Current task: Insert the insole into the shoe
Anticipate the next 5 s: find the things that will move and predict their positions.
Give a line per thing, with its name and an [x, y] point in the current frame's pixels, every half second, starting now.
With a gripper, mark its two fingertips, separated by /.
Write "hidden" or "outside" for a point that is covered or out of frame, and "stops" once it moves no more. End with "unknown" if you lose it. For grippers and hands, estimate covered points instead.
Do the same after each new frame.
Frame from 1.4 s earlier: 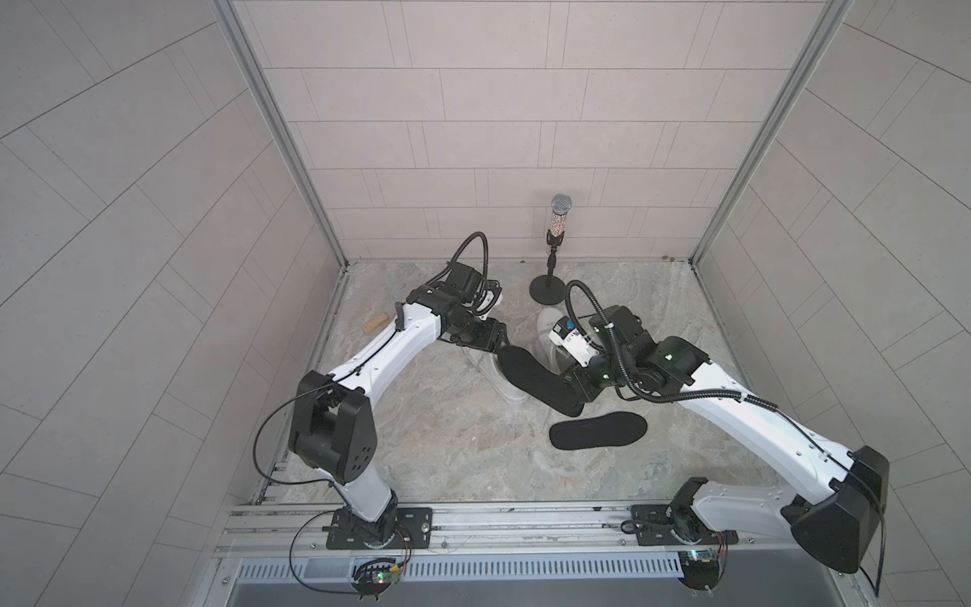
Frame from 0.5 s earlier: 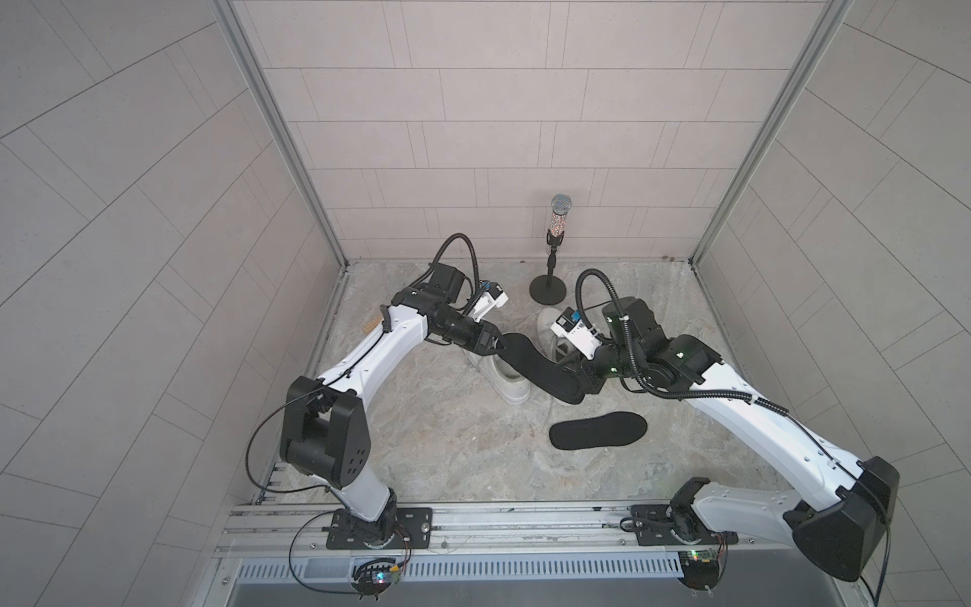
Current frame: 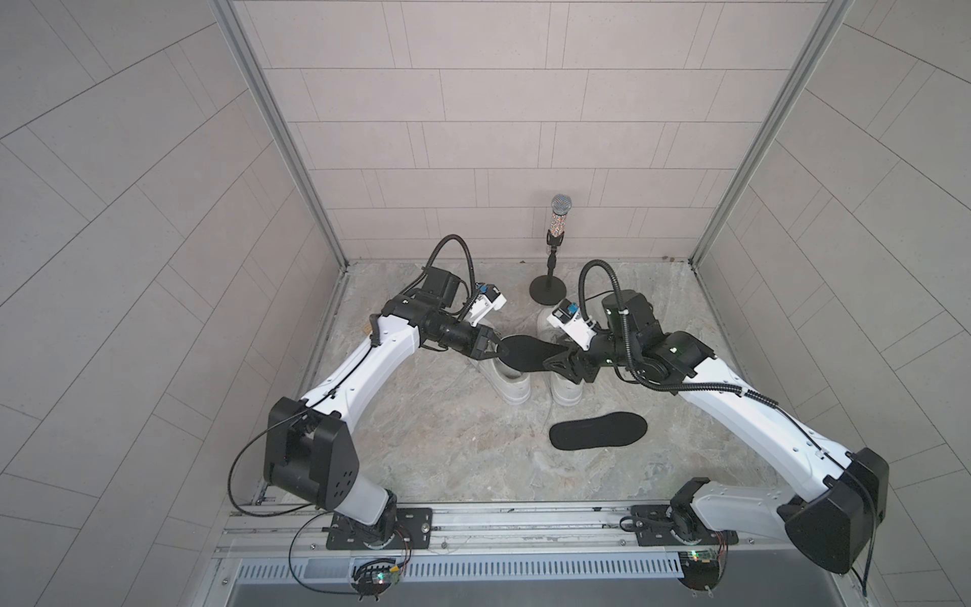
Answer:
black insole with white underside: [537, 357] [535, 353] [533, 349] [531, 344] [528, 340] [523, 331] [520, 331] [517, 326] [517, 323] stops
left gripper: [502, 346]/[499, 354] [501, 342]/[498, 350] [499, 339]/[496, 346] [498, 335]/[495, 343] [495, 332]/[492, 338] [489, 323]/[487, 330] [485, 325]/[484, 331] stops
right gripper: [546, 361]/[570, 381] [538, 364]/[556, 383] [529, 366]/[542, 386] [520, 369]/[528, 388] [513, 363]/[525, 381] [509, 361]/[524, 381] [507, 358]/[519, 376] [505, 357]/[517, 376] [499, 356]/[511, 377] stops

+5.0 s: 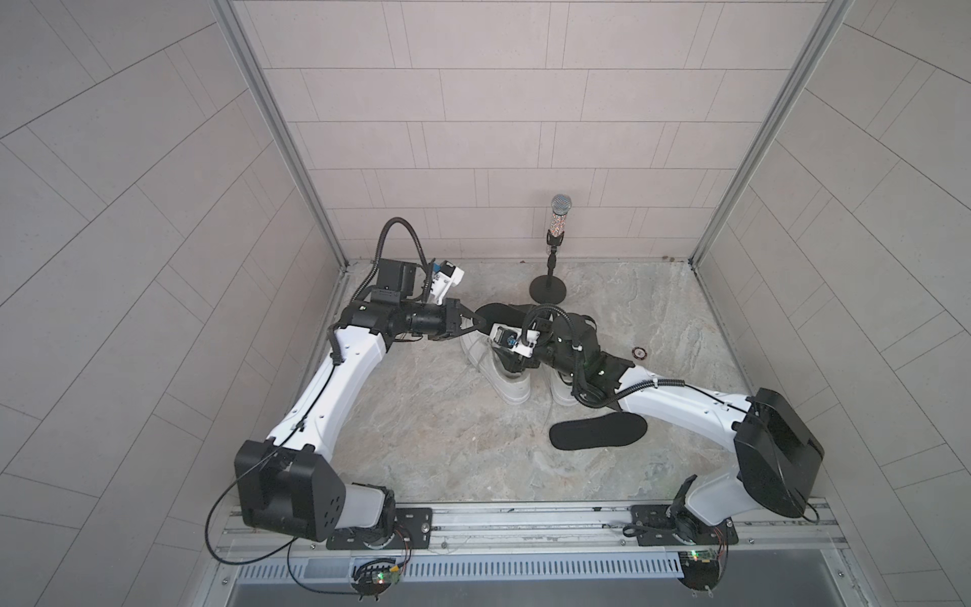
left gripper: [481, 319]/[479, 325] [480, 320]/[479, 326] [480, 322]/[478, 328] [479, 323]/[478, 329] [480, 320]/[478, 327] [478, 319]/[476, 326] [468, 328]/[462, 339] [478, 309]/[468, 321] [489, 307]/[475, 323] [488, 311]/[477, 324] [483, 305]/[478, 314]
right gripper: [498, 351]/[511, 372] [499, 347]/[512, 368] [500, 344]/[513, 364] [502, 341]/[516, 361] [507, 336]/[523, 357] [514, 328]/[527, 348] [524, 313]/[532, 331] [540, 325]/[553, 349] [543, 329]/[557, 353] [547, 333]/[561, 358] [548, 337]/[566, 362]

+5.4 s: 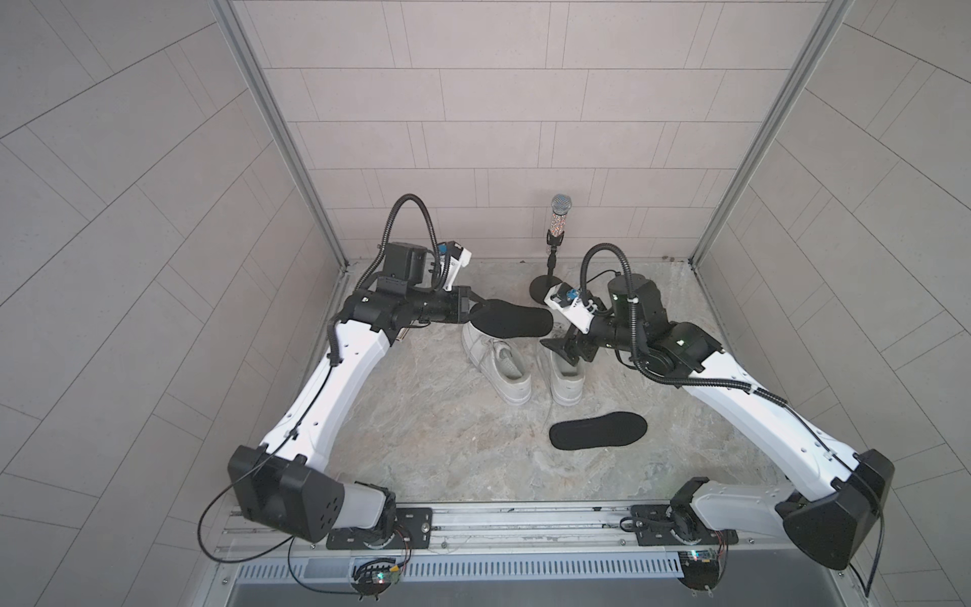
black insole with white underside: [511, 319] [517, 336] [523, 354] [526, 361] [524, 353] [522, 346] [519, 346] [516, 341] stops
left gripper: [481, 303]/[476, 314] [490, 318]/[485, 328] [498, 332]/[493, 341] [503, 337]/[497, 346] [501, 330]/[495, 339] [499, 323]/[493, 332] [496, 320]/[490, 329] [493, 315]/[487, 323] stops
right gripper: [542, 341]/[573, 364] [532, 360]/[567, 379] [523, 379]/[561, 393] [514, 386]/[550, 399] [506, 375]/[534, 392] [500, 366]/[519, 385] [506, 362]/[525, 384] [511, 355]/[532, 379] [508, 352]/[527, 375] [501, 353]/[518, 374] [501, 357]/[516, 375]

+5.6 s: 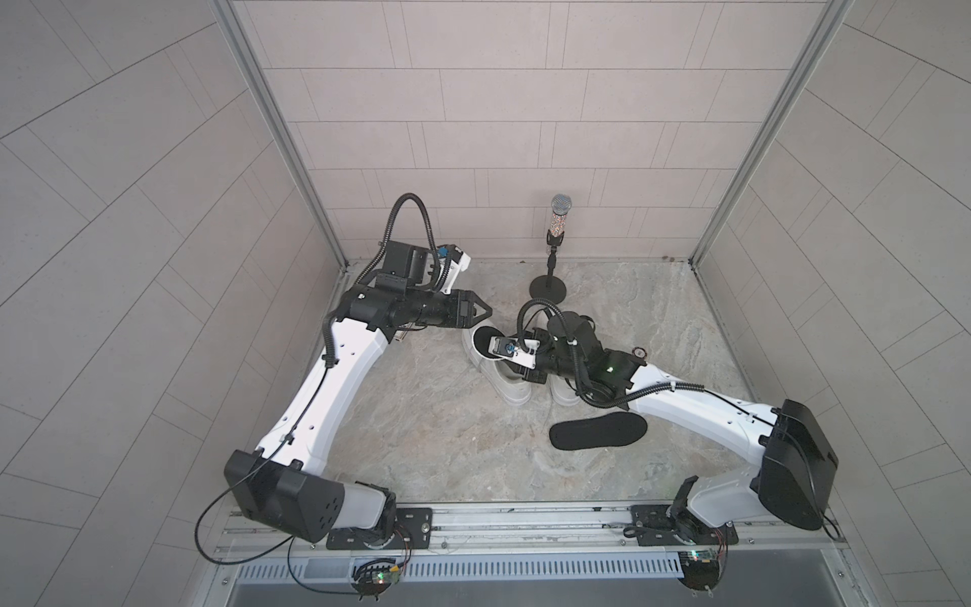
black insole with white underside: [513, 346] [532, 302] [573, 344] [563, 363] [553, 381] [543, 399] [545, 397] [546, 395] [547, 395] [544, 389] [538, 380]
white sneaker: [498, 360] [498, 360] [501, 360] [503, 361] [506, 362] [508, 363] [513, 363] stops
left gripper: [493, 310]/[492, 316] [463, 322]/[458, 332] [507, 351]/[501, 363] [508, 351]/[503, 363] [509, 352]/[505, 363] stops
right gripper: [505, 363]/[519, 378] [523, 317]/[532, 332] [564, 344]/[575, 357] [552, 359]/[561, 369] [539, 373]/[547, 382] [526, 387]/[532, 395] [529, 384]/[535, 391] [531, 381]/[538, 388] [535, 384]/[542, 390] [533, 383]/[539, 389] [525, 378]/[533, 385]

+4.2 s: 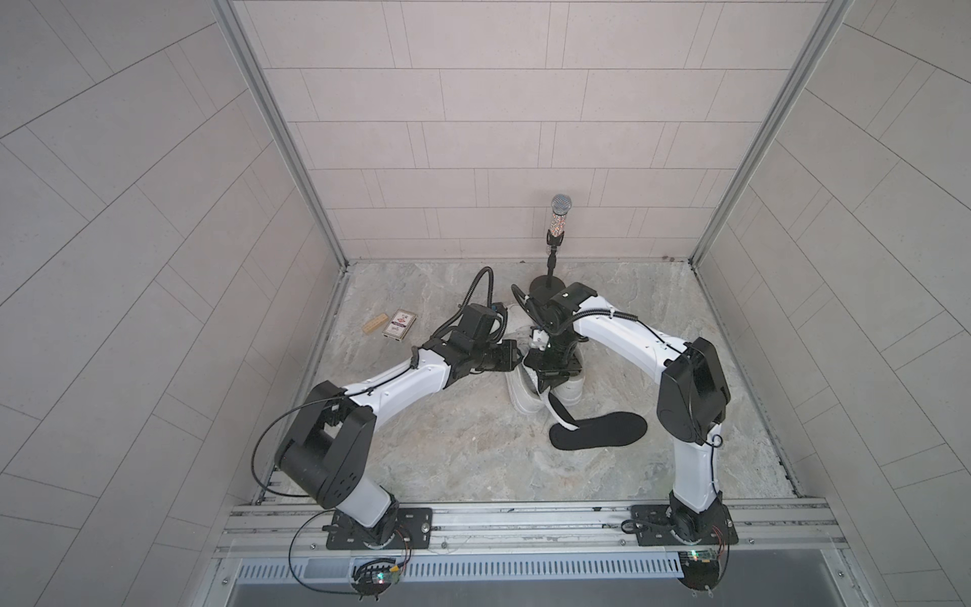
black insole with white underside: [548, 395] [541, 386] [535, 377] [536, 374] [540, 380] [543, 384] [544, 385] [541, 385] [536, 383] [529, 377] [529, 373]
left gripper: [522, 354]/[519, 363] [517, 355]/[514, 364] [512, 357]/[509, 365] [508, 362]/[505, 369] [508, 364]/[505, 372] [509, 363]/[506, 371] [509, 362]/[506, 369] [508, 361]/[505, 369] [506, 359]/[503, 367] [502, 350]/[499, 359] [502, 344]/[499, 353]
right gripper: [537, 385]/[543, 392] [529, 381]/[537, 388] [522, 377]/[530, 384] [512, 374]/[522, 382] [510, 369]/[520, 378] [511, 367]/[522, 376] [511, 368]/[522, 378] [515, 357]/[524, 369] [518, 334]/[526, 347] [522, 314]/[531, 326] [543, 358]/[554, 371]

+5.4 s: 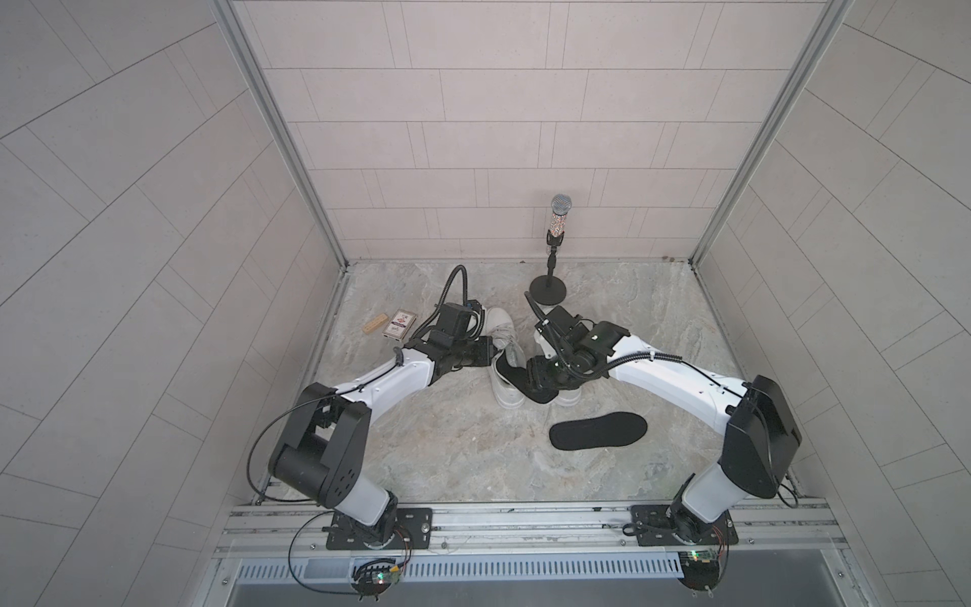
right gripper: [532, 373]/[543, 388] [534, 378]/[546, 392] [537, 373]/[550, 385] [540, 370]/[552, 380] [542, 373]/[554, 384] [543, 370]/[555, 381] [542, 369]/[554, 380] [539, 367]/[550, 377] [534, 364]/[545, 373] [528, 358]/[539, 369] [523, 355]/[534, 366]

